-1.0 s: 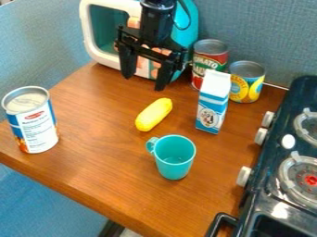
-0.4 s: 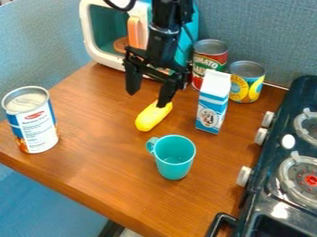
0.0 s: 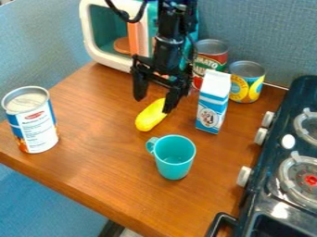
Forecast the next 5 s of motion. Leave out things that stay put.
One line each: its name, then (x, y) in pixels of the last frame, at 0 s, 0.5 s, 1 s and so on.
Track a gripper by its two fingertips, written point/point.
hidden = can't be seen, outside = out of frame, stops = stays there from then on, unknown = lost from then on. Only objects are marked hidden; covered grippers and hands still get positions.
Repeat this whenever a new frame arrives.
yellow toy corn cob: (154, 114) (154, 114) (151, 113) (152, 113) (153, 114) (122, 84) (89, 73) (81, 81) (77, 88) (80, 92) (82, 96)
black robot gripper: (138, 100)/(166, 112) (139, 104)/(166, 117) (131, 111)/(158, 123) (136, 115)/(161, 126) (140, 118)/(161, 126) (109, 86)/(131, 94) (73, 75)/(92, 82) (65, 83)/(84, 90) (63, 82)/(84, 90) (69, 68)/(93, 77) (75, 54)/(103, 64)

